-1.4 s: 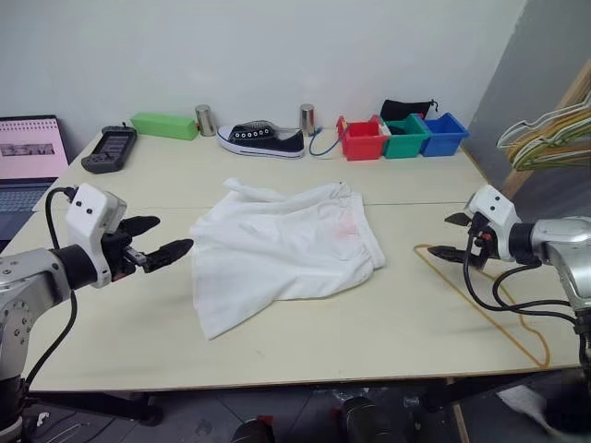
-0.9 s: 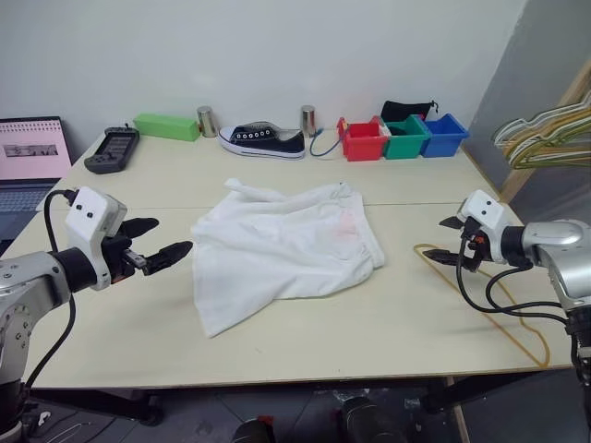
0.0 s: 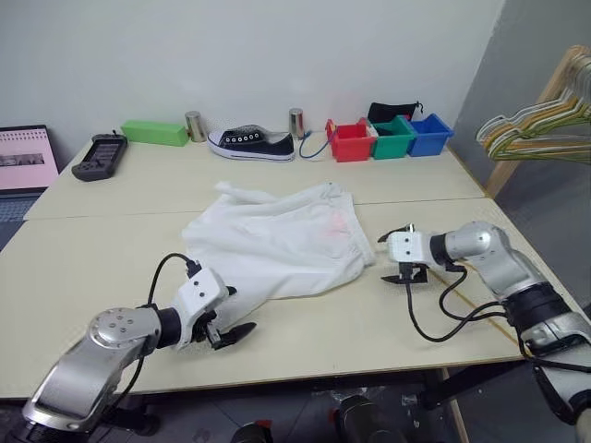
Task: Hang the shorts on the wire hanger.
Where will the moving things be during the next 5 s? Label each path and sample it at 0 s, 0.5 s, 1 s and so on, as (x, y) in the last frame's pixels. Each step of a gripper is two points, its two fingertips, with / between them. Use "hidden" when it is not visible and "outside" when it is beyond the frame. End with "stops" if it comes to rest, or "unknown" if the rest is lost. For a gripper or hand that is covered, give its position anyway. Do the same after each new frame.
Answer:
white shorts: (271, 247) (267, 249) (264, 250) (260, 252) (262, 250) (238, 156) (253, 202) (265, 251) (275, 274) (276, 283) (272, 292)
yellow wire hanger: (469, 293) (464, 290) (460, 288) (456, 286) (459, 286) (456, 284) (461, 285) (483, 294) (486, 296) (484, 295) (481, 294)
left gripper: (236, 291)/(257, 324) (230, 297)/(244, 319) (225, 303)/(232, 314) (217, 311)/(219, 314) (192, 245)/(194, 248) (164, 162)/(166, 166) (183, 257)/(184, 260) (175, 317)/(176, 321) (185, 332)/(186, 336) (187, 335)/(190, 346) (213, 313)/(207, 355)
right gripper: (377, 242)/(380, 278) (367, 246)/(370, 271) (358, 250)/(359, 264) (349, 253)/(349, 258) (346, 234)/(346, 239) (331, 167)/(330, 172) (334, 222)/(333, 226) (343, 289)/(342, 294) (354, 334)/(353, 338) (355, 339)/(356, 356) (366, 310)/(370, 351)

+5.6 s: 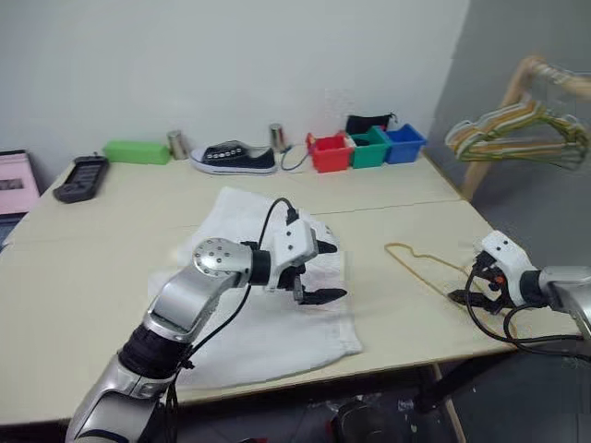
white shorts: (253, 297) (214, 312) (215, 312) (216, 311) (219, 311) (224, 312) stops
yellow wire hanger: (451, 282) (421, 269) (429, 264) (437, 260) (421, 248) (348, 210) (313, 198) (312, 194) (310, 196) (316, 201) (342, 200)
left gripper: (338, 249)/(347, 293) (354, 248)/(363, 293) (351, 247)/(361, 291) (349, 246)/(359, 290) (330, 230)/(340, 272) (271, 182)/(281, 218) (270, 206)/(273, 237) (267, 227)/(269, 243) (265, 231)/(265, 235) (265, 219)/(265, 224) (290, 209)/(290, 215)
right gripper: (464, 270)/(447, 295) (489, 286)/(468, 304) (478, 286)/(464, 298) (467, 285)/(460, 293) (451, 270)/(450, 274) (403, 210)/(403, 214) (368, 188)/(369, 191) (368, 185)/(368, 187) (366, 186)/(367, 188) (378, 187)/(375, 217) (391, 197)/(382, 234)

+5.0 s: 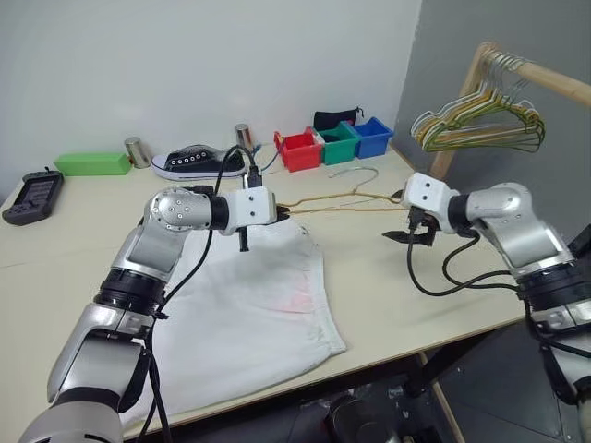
white shorts: (224, 311) (224, 311) (224, 311) (224, 311) (230, 307) (241, 299) (251, 295) (261, 293) (267, 292) stops
yellow wire hanger: (342, 200) (343, 204) (344, 208) (355, 212) (394, 241) (424, 284) (416, 305) (392, 299) (379, 285) (375, 271) (372, 257)
left gripper: (290, 209)/(290, 215) (291, 208)/(291, 215) (292, 206)/(292, 216) (290, 191)/(294, 221) (278, 213)/(295, 254) (264, 268)/(290, 301) (265, 267)/(293, 301) (266, 266)/(291, 301) (264, 264)/(289, 300) (264, 261)/(289, 298) (265, 259)/(288, 296)
right gripper: (391, 197)/(382, 234) (391, 205)/(385, 229) (391, 214)/(388, 224) (399, 227)/(399, 231) (433, 279)/(431, 284) (456, 346)/(454, 351) (438, 375)/(437, 379) (419, 368)/(418, 373) (392, 346)/(392, 350) (384, 328)/(384, 332) (376, 311)/(376, 314)

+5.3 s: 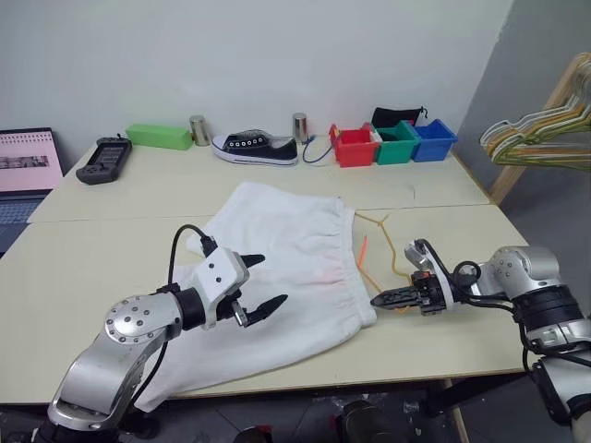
white shorts: (266, 287) (252, 288) (242, 291) (236, 293) (229, 298) (225, 301) (221, 305) (219, 308) (227, 301) (232, 298) (247, 300)
yellow wire hanger: (370, 248) (333, 222) (305, 213) (295, 211) (294, 211) (295, 212) (290, 221) (281, 223) (283, 219) (281, 219) (275, 235)
left gripper: (265, 258)/(288, 295) (244, 167)/(264, 217) (246, 172)/(250, 222) (248, 186)/(249, 224) (252, 196)/(252, 209) (256, 201)/(256, 206) (249, 211)/(249, 217) (232, 221)/(232, 226) (231, 220)/(231, 226) (229, 221)/(229, 227) (227, 242)/(227, 247)
right gripper: (371, 300)/(371, 304) (361, 260)/(361, 265) (348, 239)/(347, 243) (345, 229)/(344, 233) (346, 228)/(345, 232) (349, 226)/(342, 241) (366, 218)/(351, 243) (360, 257)/(342, 276) (321, 286)/(316, 292) (322, 285)/(320, 288) (344, 266)/(343, 269)

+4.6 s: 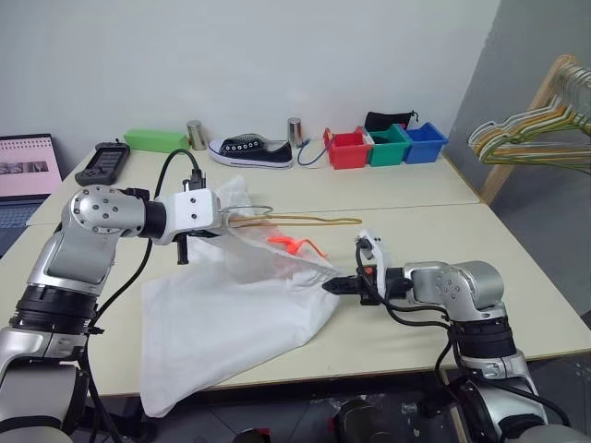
white shorts: (233, 297) (250, 300) (258, 299) (264, 301) (304, 285) (326, 275) (329, 270) (331, 272) (331, 272) (331, 268) (335, 264)
yellow wire hanger: (280, 219) (274, 239) (276, 236) (281, 240) (296, 234) (305, 229) (311, 221) (328, 232) (327, 230) (325, 221) (341, 216)
left gripper: (228, 221)/(228, 227) (227, 248)/(227, 252) (230, 243)/(231, 247) (229, 244)/(230, 249) (258, 238)/(258, 243) (274, 232)/(274, 237) (277, 225)/(277, 231) (291, 225)/(291, 231) (287, 222)/(287, 228) (283, 213)/(283, 220) (286, 195)/(292, 212)
right gripper: (323, 284)/(322, 287) (349, 261)/(348, 265) (357, 254)/(357, 258) (360, 252)/(360, 255) (339, 230)/(339, 234) (335, 214)/(332, 227) (358, 211)/(348, 249) (376, 224)/(366, 249) (371, 232)/(370, 238) (370, 227)/(370, 233) (379, 235)/(377, 240)

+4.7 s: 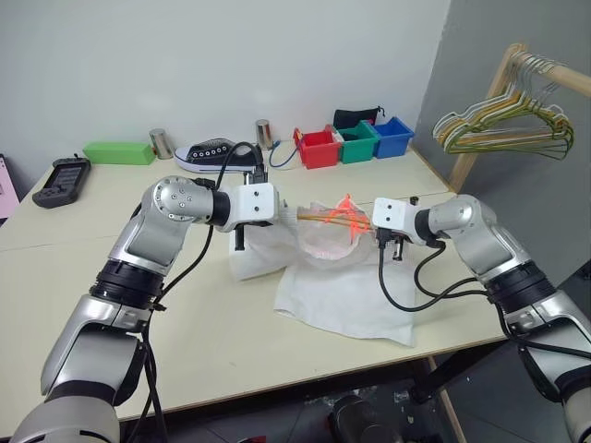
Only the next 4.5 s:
white shorts: (331, 268) (338, 261) (344, 255) (389, 247) (462, 227) (484, 222) (490, 225) (496, 227) (487, 225) (480, 221)
yellow wire hanger: (325, 219) (352, 215) (379, 211) (448, 200) (542, 170) (567, 165) (569, 170) (572, 175) (563, 172) (555, 168)
left gripper: (283, 210)/(283, 219) (289, 185)/(298, 208) (296, 160)/(313, 196) (341, 139)/(369, 183) (422, 122)/(455, 168) (445, 117)/(478, 164) (449, 115)/(481, 164) (452, 114)/(484, 164) (369, 139)/(404, 168) (306, 158)/(344, 171)
right gripper: (371, 226)/(370, 232) (384, 241)/(382, 246) (396, 256)/(394, 261) (446, 255)/(444, 260) (521, 222)/(519, 226) (544, 209)/(542, 214) (549, 206)/(547, 210) (554, 202)/(552, 207) (507, 179)/(483, 184) (471, 164)/(430, 167)

